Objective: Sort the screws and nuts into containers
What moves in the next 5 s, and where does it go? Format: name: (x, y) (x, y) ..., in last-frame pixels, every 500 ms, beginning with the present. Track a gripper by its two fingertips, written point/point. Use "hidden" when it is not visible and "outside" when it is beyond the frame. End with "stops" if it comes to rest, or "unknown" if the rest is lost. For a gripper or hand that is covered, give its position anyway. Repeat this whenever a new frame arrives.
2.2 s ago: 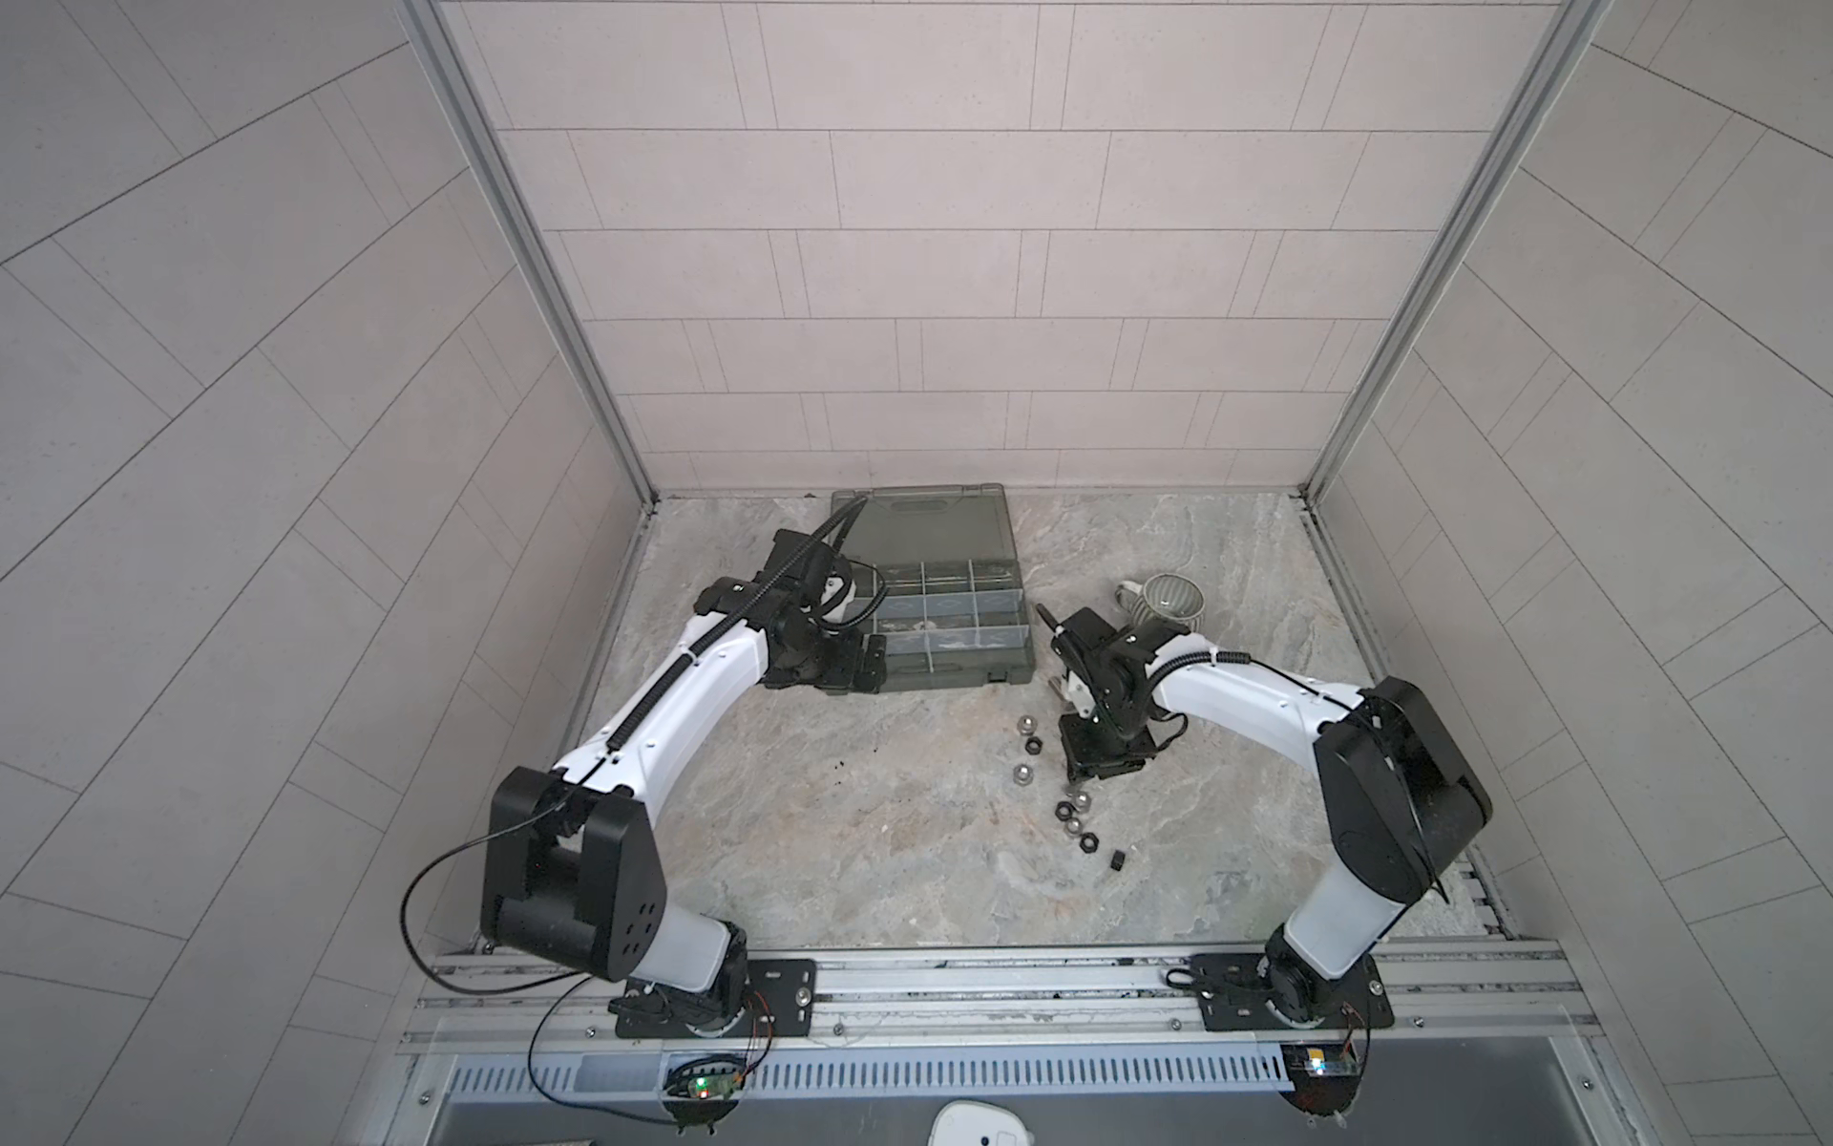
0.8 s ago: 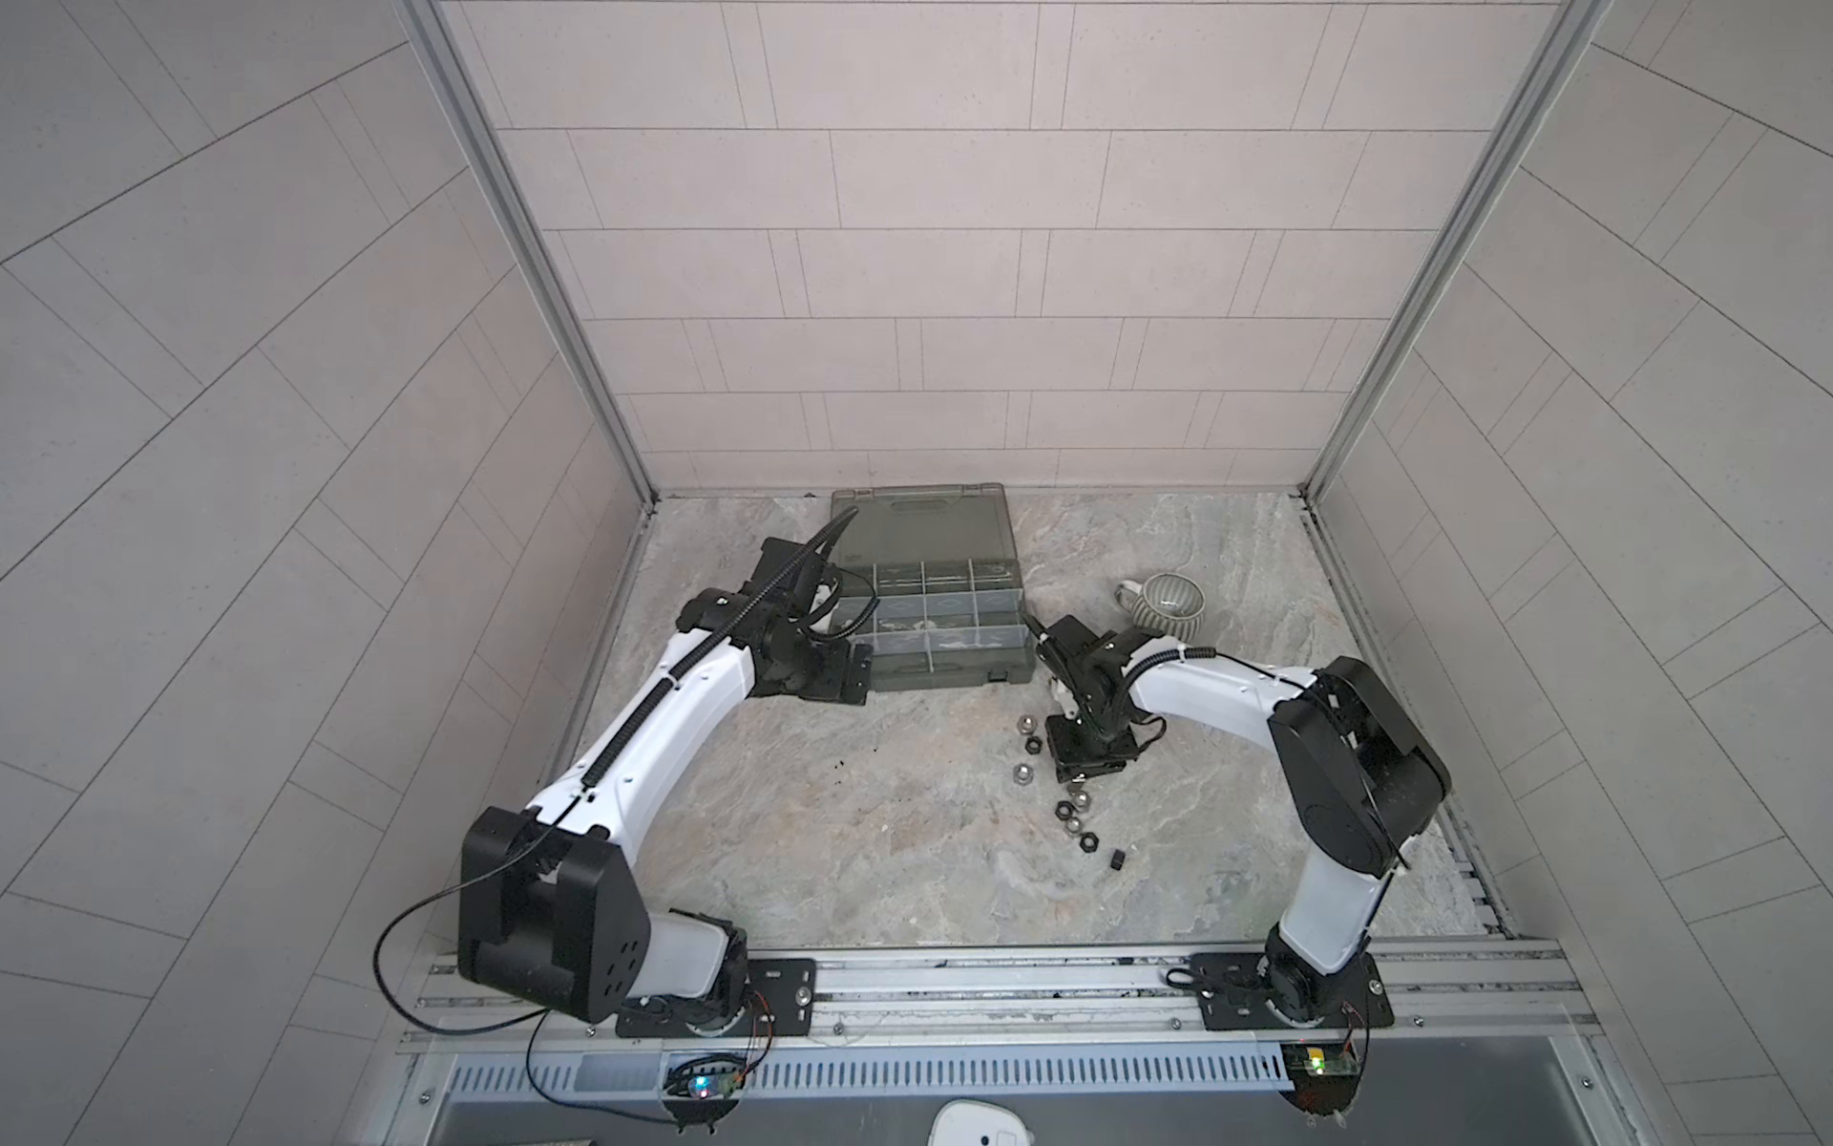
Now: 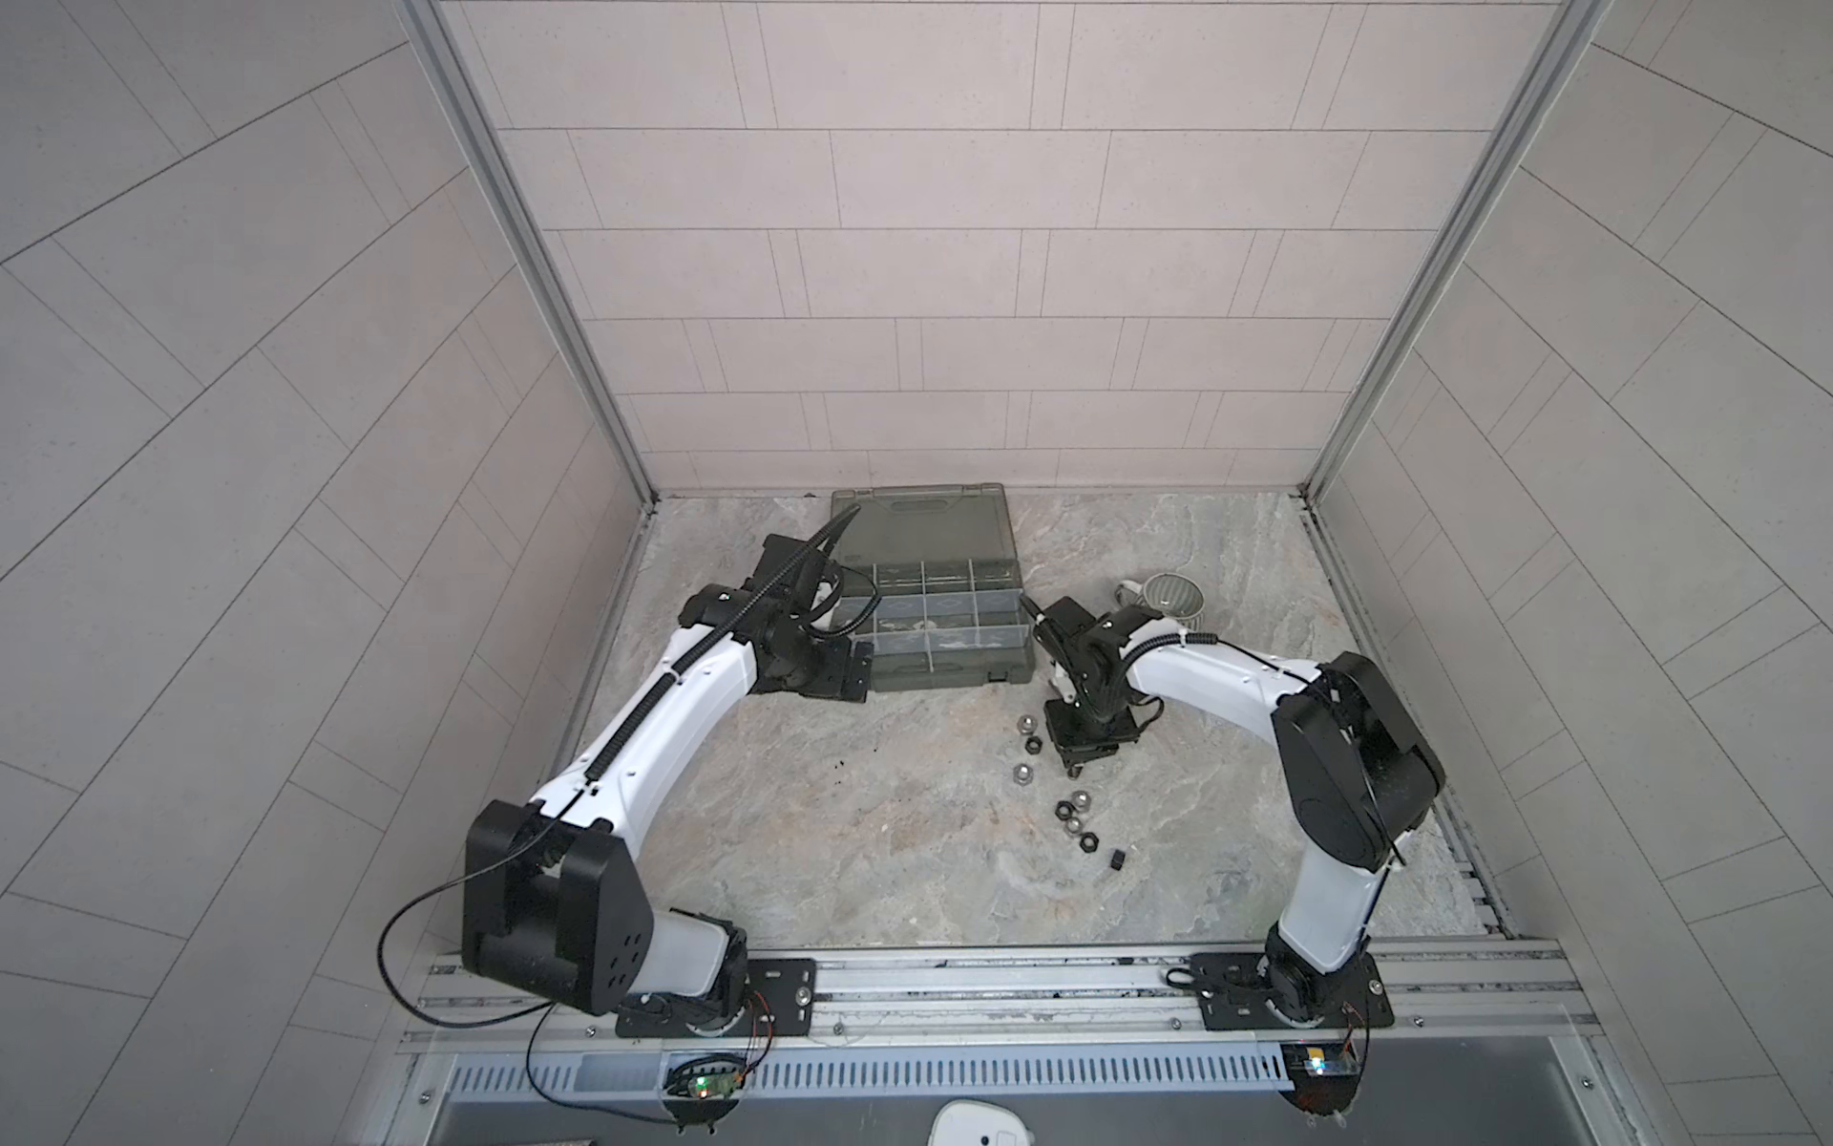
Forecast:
small dark screw: (1071, 765) (1000, 707) (928, 648) (885, 613) hidden hidden hidden hidden hidden hidden hidden
left gripper: (865, 699)/(871, 659) (858, 690)/(863, 650) (852, 681)/(855, 641) (849, 676)/(852, 636) (851, 676)/(853, 636) (853, 672)/(855, 632) (907, 653)/(912, 613) (934, 643)/(941, 603) (945, 636)/(955, 598) stops
right gripper: (1071, 768)/(1063, 756) (1000, 711)/(992, 699) (928, 653)/(922, 642) (873, 618)/(868, 606) (848, 617)/(845, 602) (892, 609)/(887, 589) (1043, 650)/(1037, 627) (1096, 685)/(1088, 664) (1109, 711)/(1098, 691) (1123, 736)/(1108, 719) (1123, 733)/(1111, 722)

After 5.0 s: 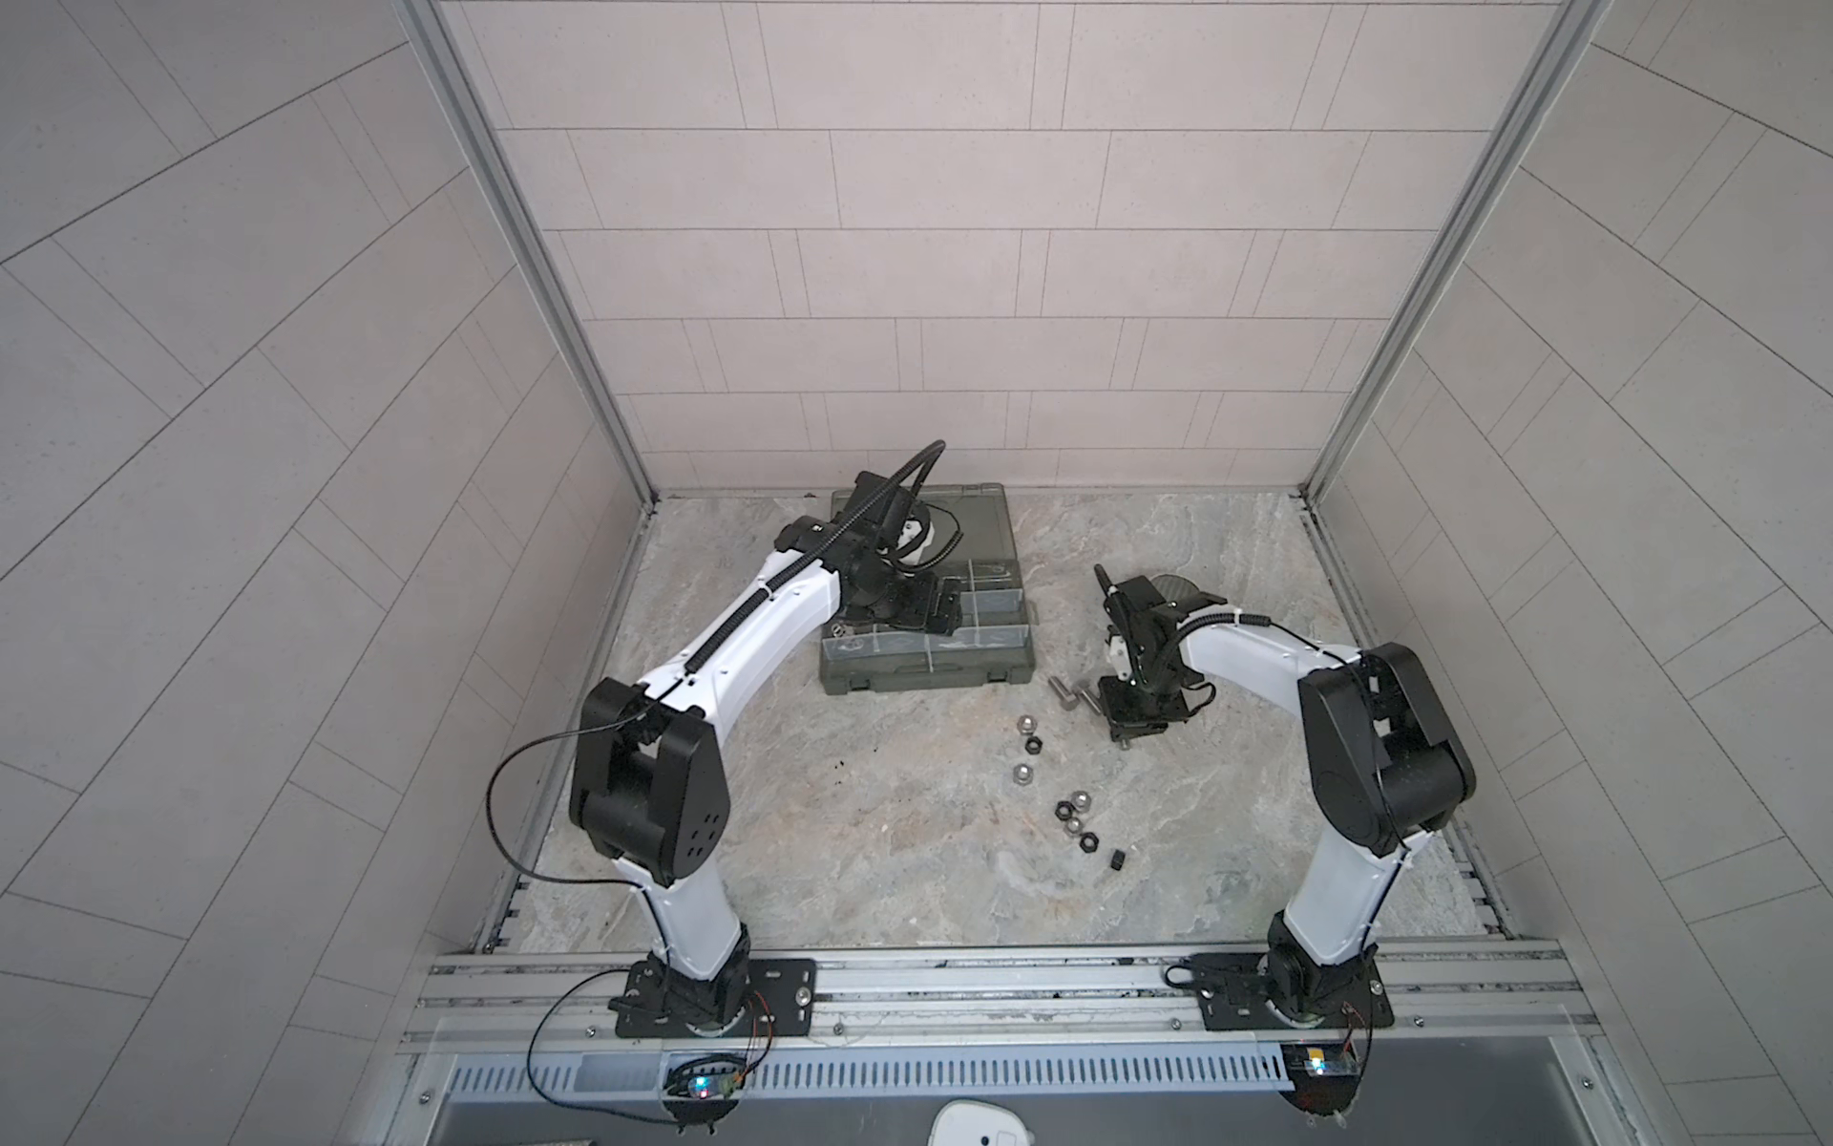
silver bolt: (1120, 725) (1073, 657) (1029, 614) (1007, 606) hidden hidden hidden hidden hidden (1002, 610) (1002, 610)
silver bolt: (1088, 696) (1088, 696) (1088, 696) (1088, 696) (1088, 696) (1088, 696) (1088, 696) (1087, 697) (1083, 694) (1067, 663) (1036, 611)
left gripper: (951, 633)/(962, 596) (938, 629)/(947, 591) (930, 627)/(938, 590) (917, 627)/(925, 590) (934, 636)/(945, 599) (973, 650)/(987, 615) (1012, 665)/(1029, 630) (1025, 670)/(1043, 636) (1005, 661)/(1024, 628) (980, 648)/(998, 616) (973, 650)/(990, 615)
right gripper: (1123, 733)/(1111, 722) (1076, 663)/(1064, 652) (1030, 618)/(1020, 606) (1009, 611)/(998, 598) (1023, 630)/(1010, 617) (1053, 659)/(1038, 646) (1082, 688)/(1066, 676) (1092, 701)/(1077, 693) (1086, 699)/(1075, 690) (1069, 666)/(1059, 656) (1036, 614)/(1028, 603)

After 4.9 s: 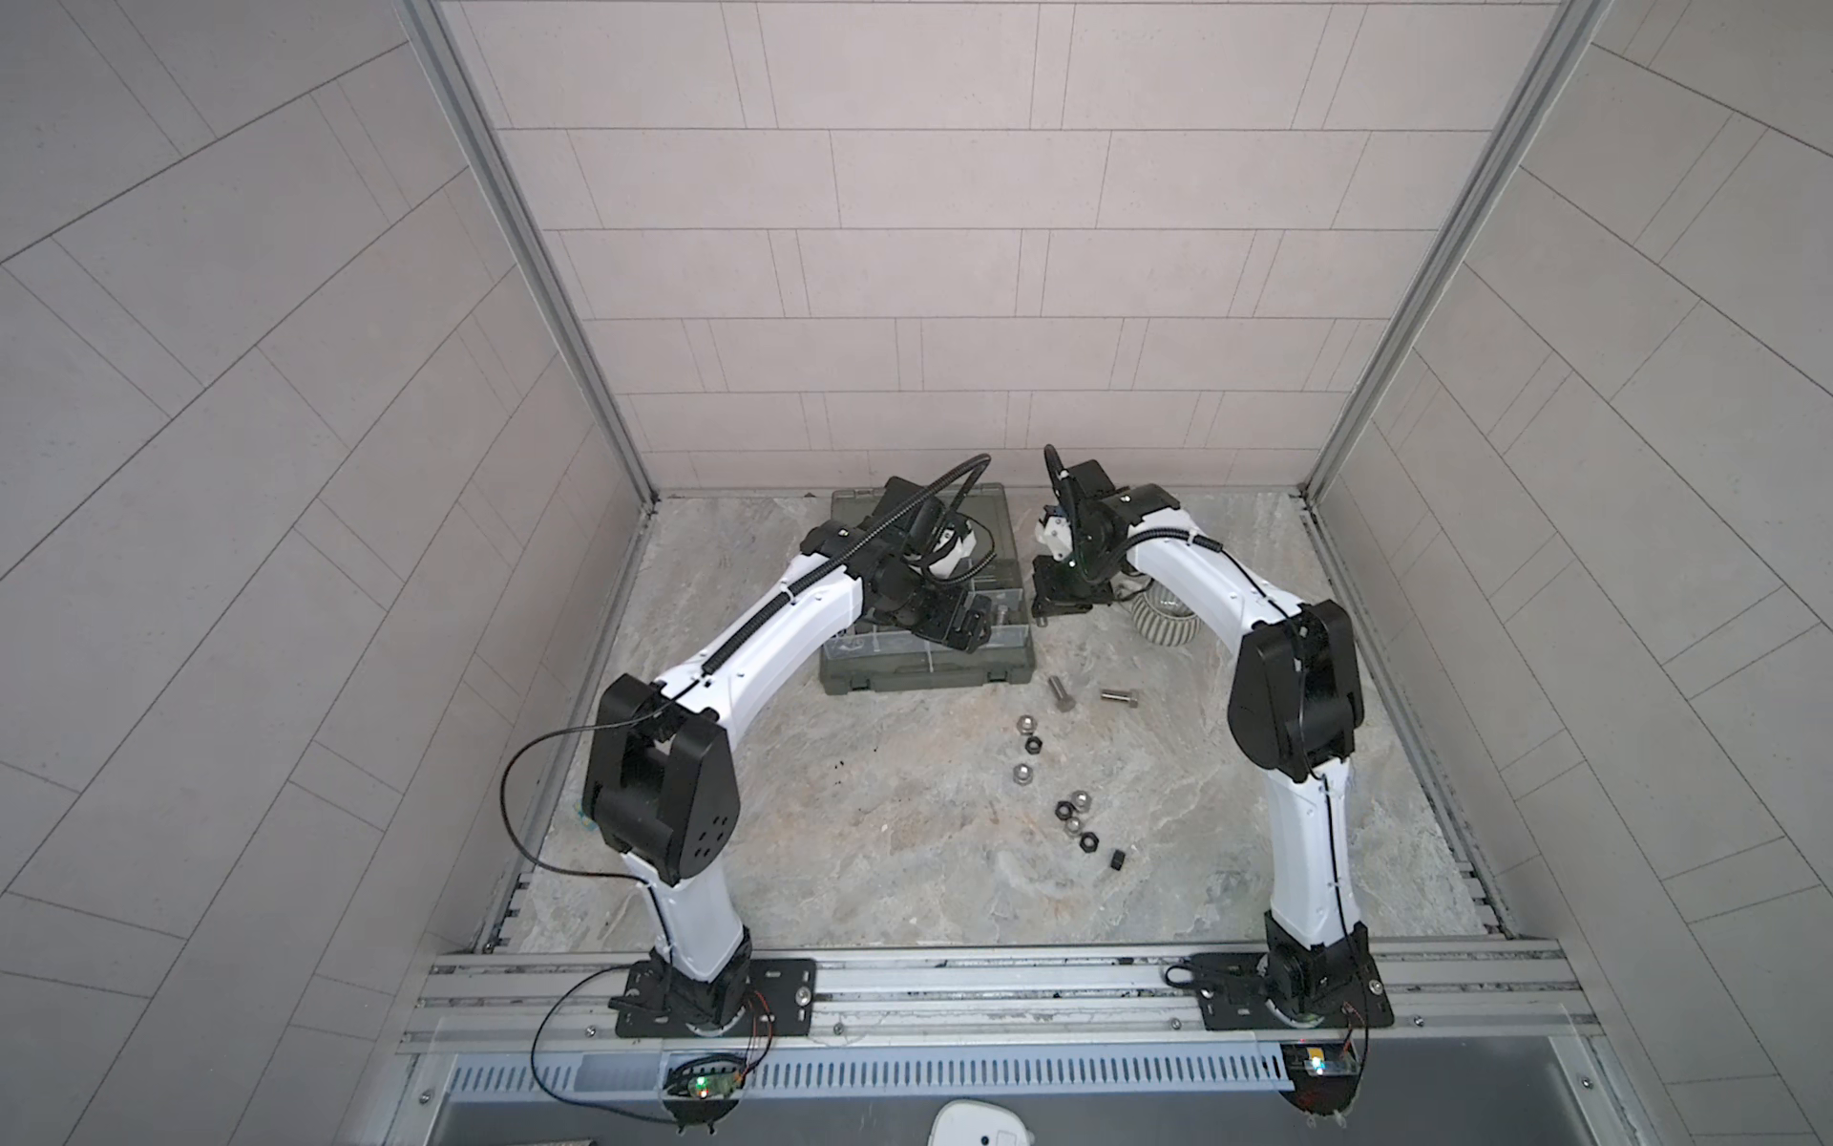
silver bolt: (1042, 613) (1011, 605) stops
silver bolt: (1063, 693) (1063, 693) (1063, 693) (1063, 693) (1063, 693) (1063, 693) (1063, 693) (1051, 650) (1035, 599) (1013, 608) (999, 613)
right gripper: (1042, 616)/(1034, 605) (1011, 607)/(1002, 596) (1027, 614)/(1016, 602) (1071, 650)/(1057, 641) (1082, 682)/(1067, 673) (1067, 695)/(1049, 687) (1066, 699)/(1054, 690) (1054, 655)/(1042, 645) (1038, 605)/(1027, 593) (1016, 610)/(1005, 599) (1017, 612)/(1003, 601)

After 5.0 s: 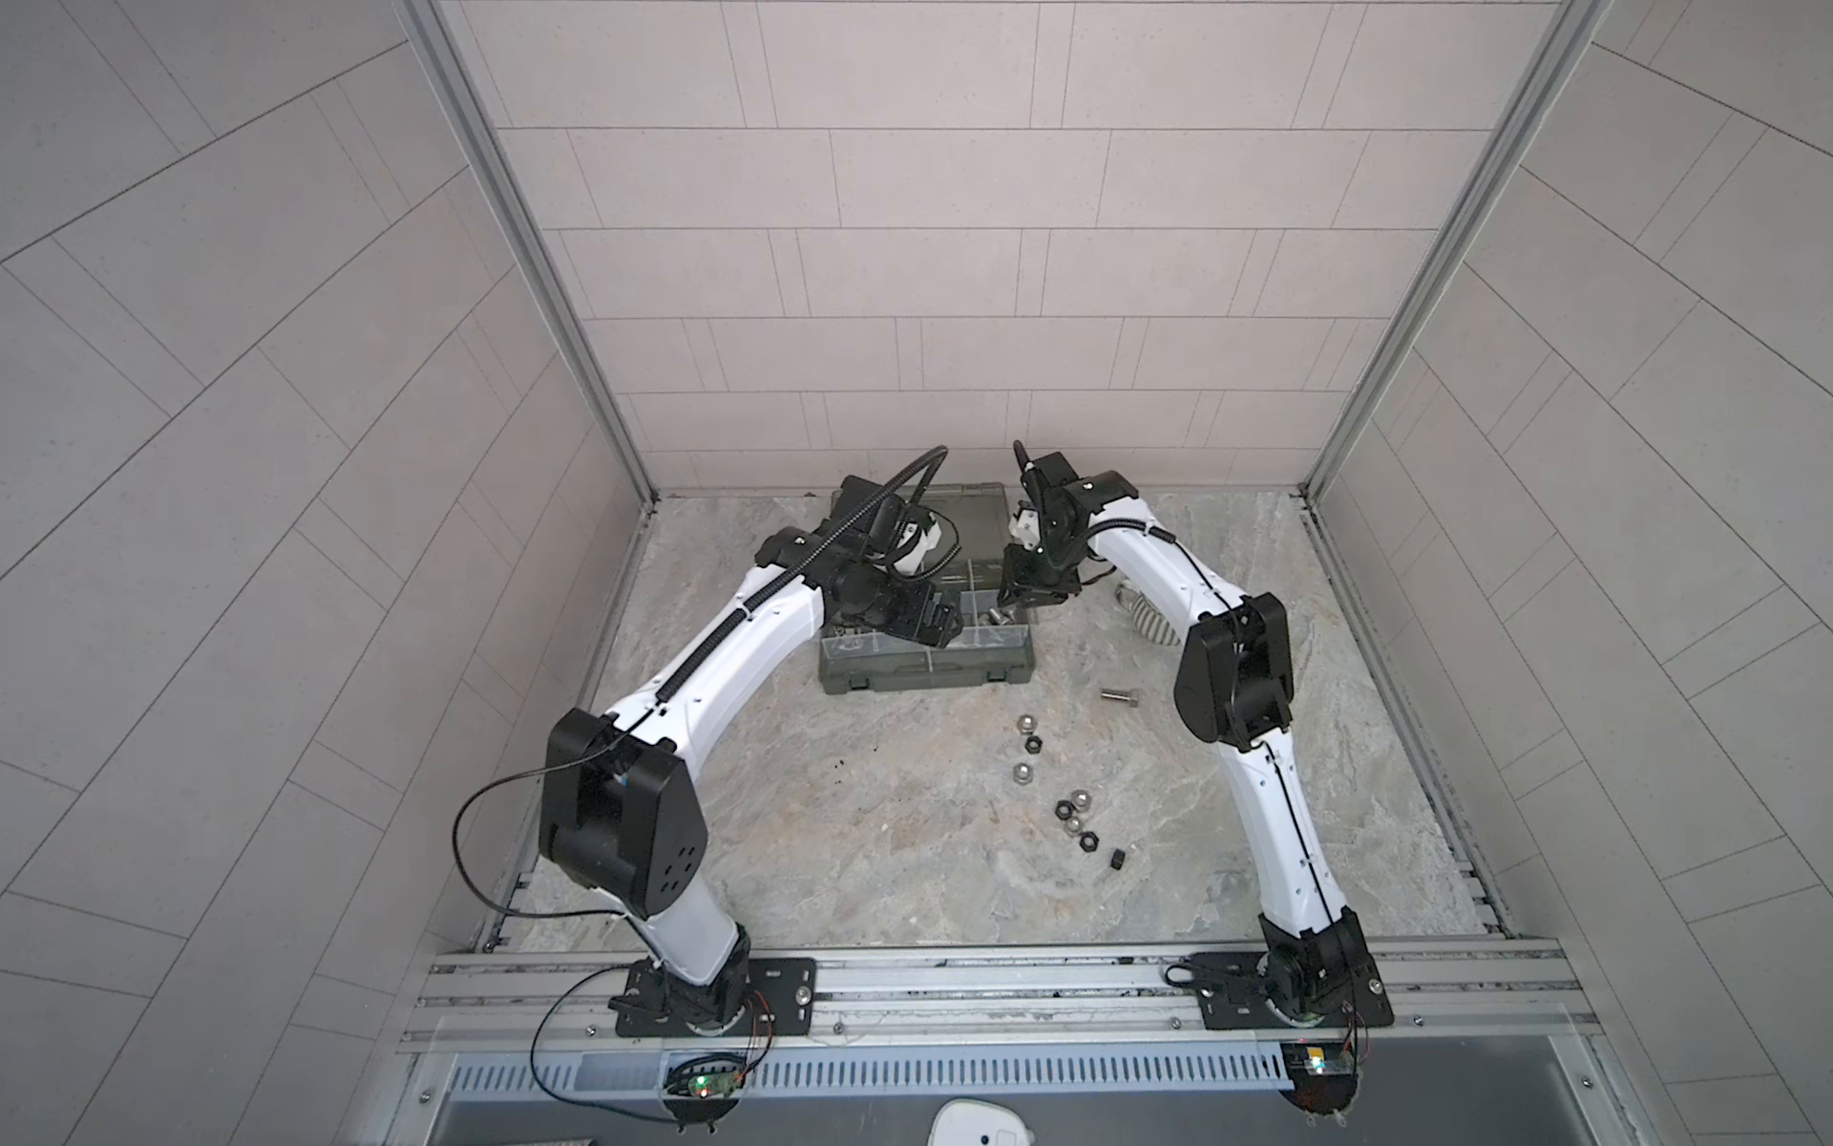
left gripper: (945, 647)/(962, 610) (964, 647)/(982, 613) (997, 654)/(1014, 622) (999, 661)/(1016, 629) (990, 666)/(1007, 635) (986, 673)/(1003, 641) (985, 673)/(1002, 642) (983, 679)/(1002, 647) (979, 684)/(999, 652) stops
right gripper: (1011, 610)/(997, 599) (1085, 642)/(1070, 632) (1128, 685)/(1109, 671) (1138, 700)/(1119, 686) (1135, 703)/(1118, 691) (1137, 707)/(1122, 696) (1137, 692)/(1120, 680) (1153, 704)/(1109, 682) (1153, 711)/(1104, 679) stops

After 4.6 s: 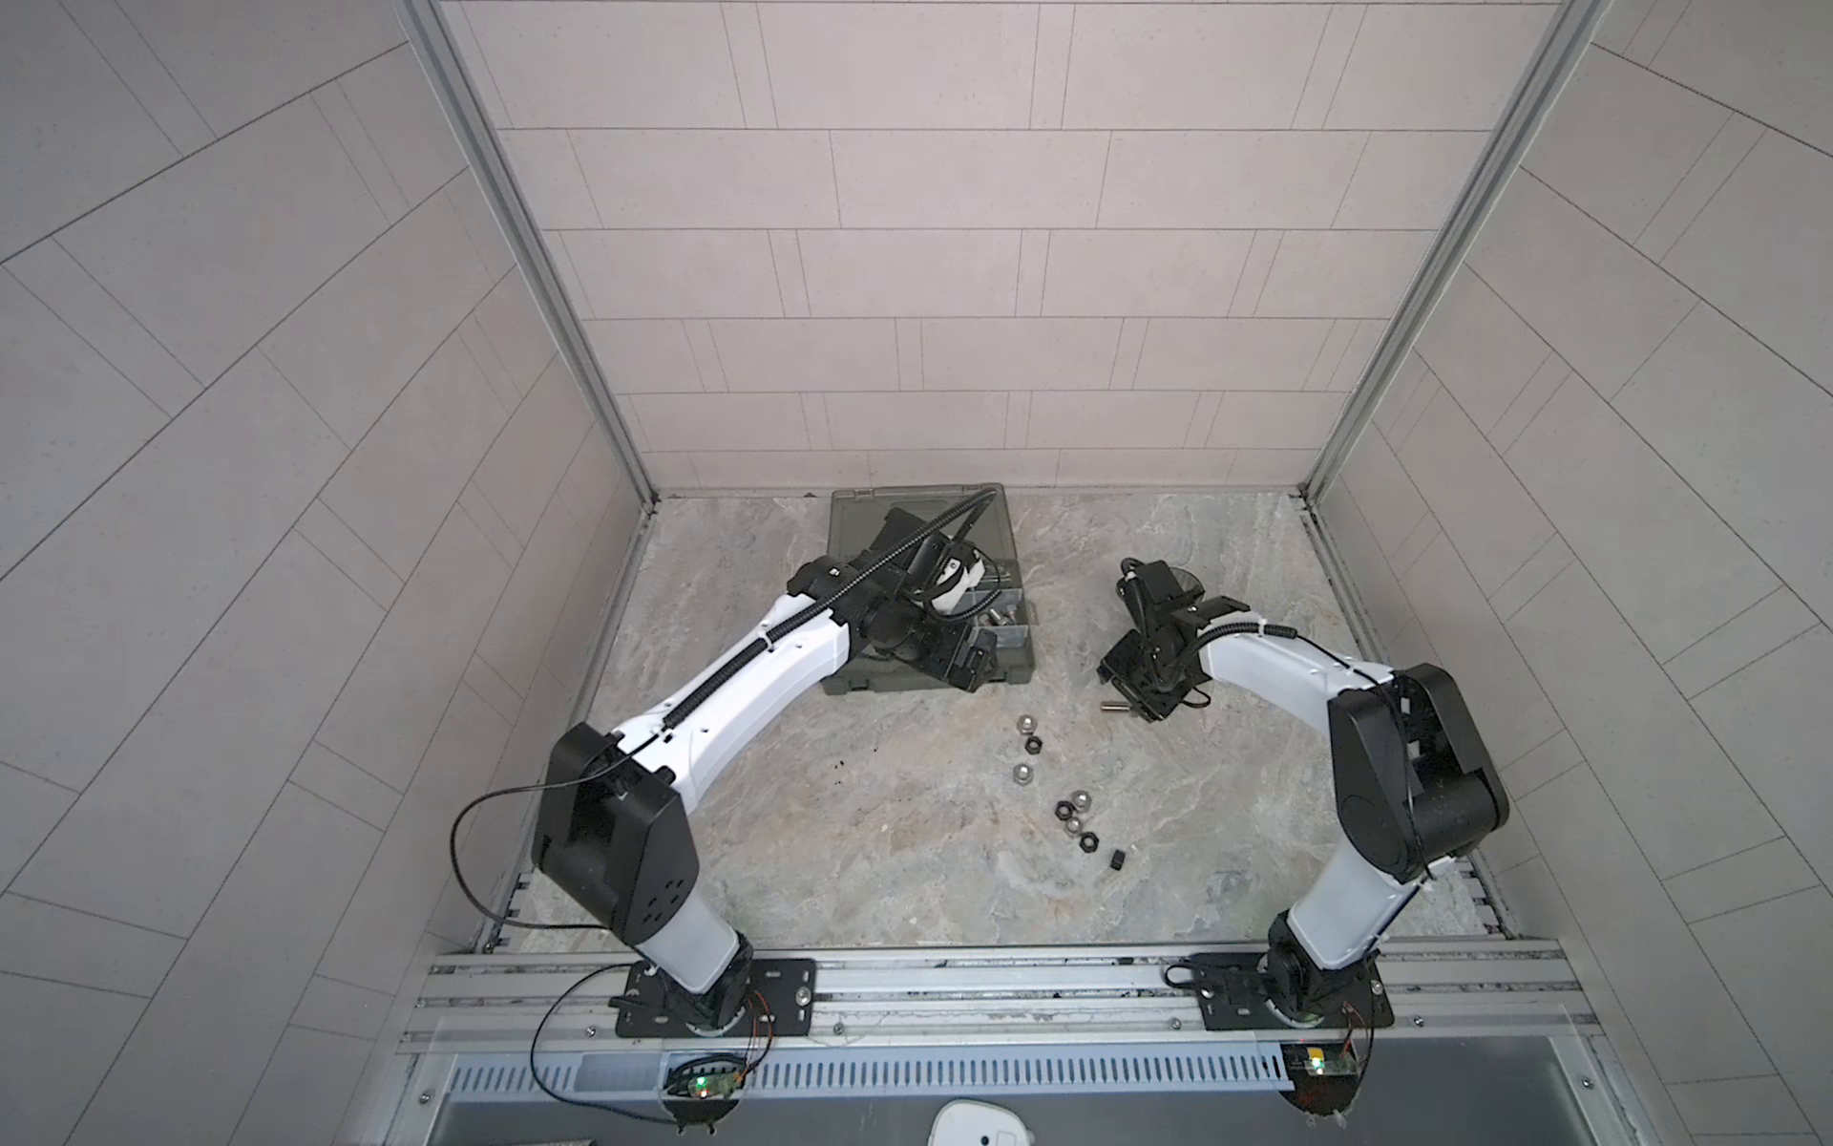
silver bolt: (1120, 705) (1120, 707) (1120, 708) (1120, 708) (1118, 705) (1116, 701) (1111, 697) (1105, 691) (1098, 686) (1097, 686) (1080, 660)
right gripper: (1151, 719)/(1100, 676) (1149, 721)/(1098, 678) (1149, 725)/(1099, 682) (1145, 731)/(1098, 688) (1140, 728)/(1099, 690) (1134, 719)/(1103, 688) (1128, 710)/(1102, 685) (1119, 701)/(1095, 680) (1110, 692)/(1087, 674) (1107, 692)/(1088, 678) (1088, 665)/(1071, 651)

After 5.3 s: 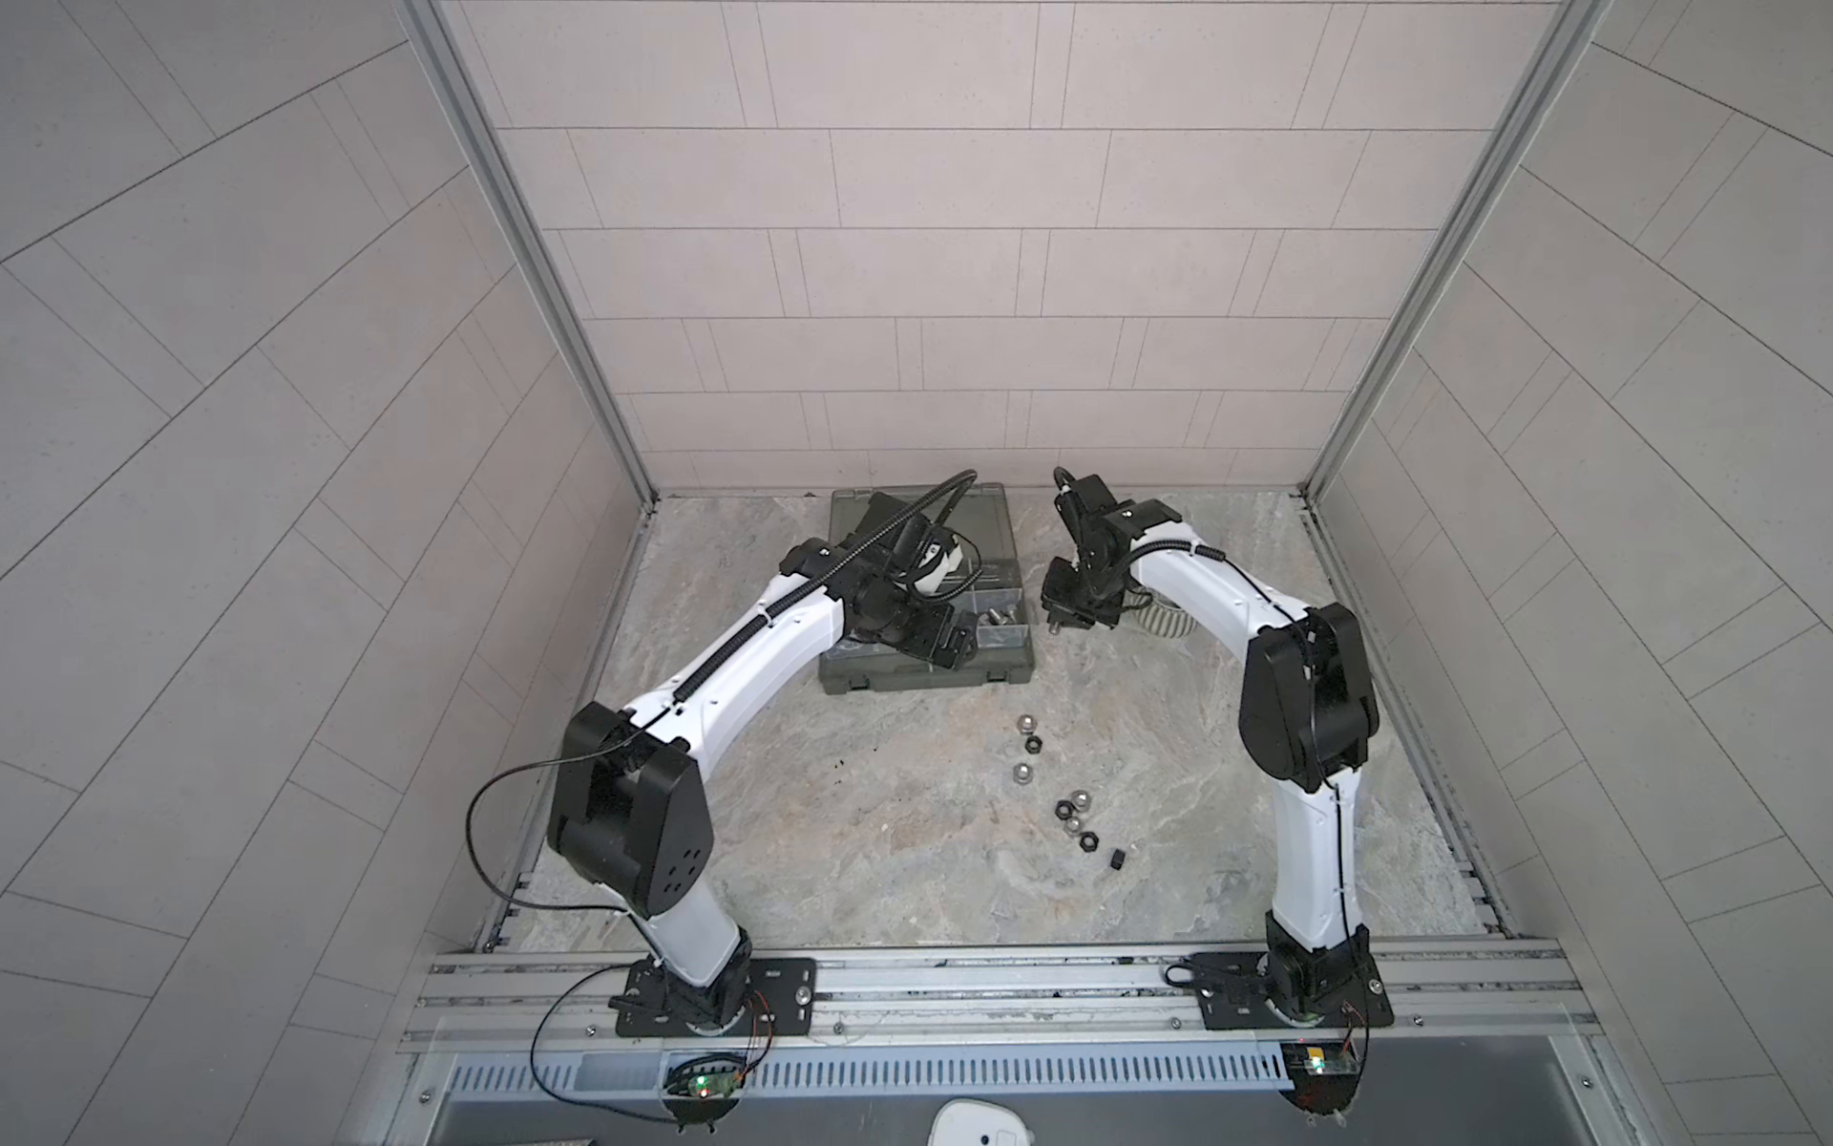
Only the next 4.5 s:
silver bolt: (1054, 622) (1017, 610) (1007, 613) (1005, 613) hidden hidden hidden hidden hidden hidden
left gripper: (957, 668)/(974, 636) (939, 659)/(957, 625) (933, 653)/(950, 618) (939, 651)/(956, 616) (1002, 697)/(1020, 671) (1037, 742)/(1045, 725) stops
right gripper: (1063, 627)/(1045, 613) (1025, 613)/(1008, 602) (1022, 612)/(1004, 596) (1030, 593)/(1010, 581) (1108, 659)/(1105, 612) (1174, 719)/(1171, 668) (1197, 731)/(1197, 676) (1206, 748)/(1206, 690) stops

